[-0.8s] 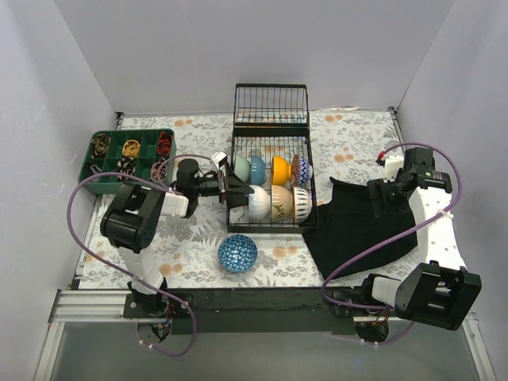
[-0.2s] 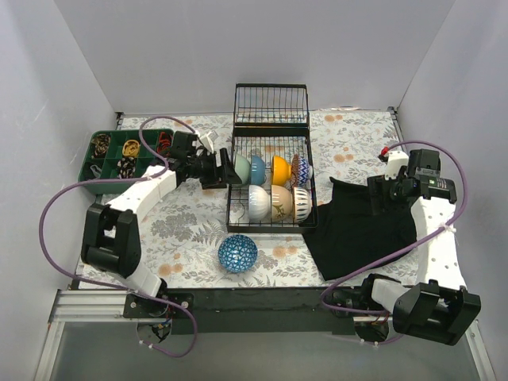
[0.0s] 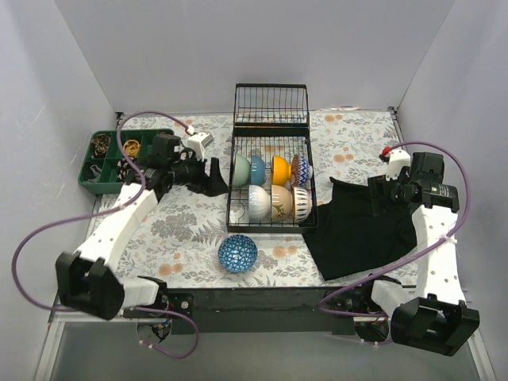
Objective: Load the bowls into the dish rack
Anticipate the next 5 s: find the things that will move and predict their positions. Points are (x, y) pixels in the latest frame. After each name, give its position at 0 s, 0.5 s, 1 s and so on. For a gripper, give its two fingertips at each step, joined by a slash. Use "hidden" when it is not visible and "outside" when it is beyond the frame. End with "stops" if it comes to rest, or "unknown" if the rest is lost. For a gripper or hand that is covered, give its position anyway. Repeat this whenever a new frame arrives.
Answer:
blue and red patterned bowl: (237, 253) (237, 253) hidden (237, 253) (232, 251) (229, 198) (236, 183) (236, 193) (237, 206) stops
robot's left gripper: (214, 184)/(229, 190) (229, 248)/(229, 269) (240, 260)/(240, 277) (235, 270)/(235, 275) (225, 274)/(225, 276) (234, 207)/(235, 209) (241, 180)/(242, 181) (238, 190)/(238, 189) (238, 199)/(238, 198) (239, 198)/(240, 197) (235, 193)/(238, 188)

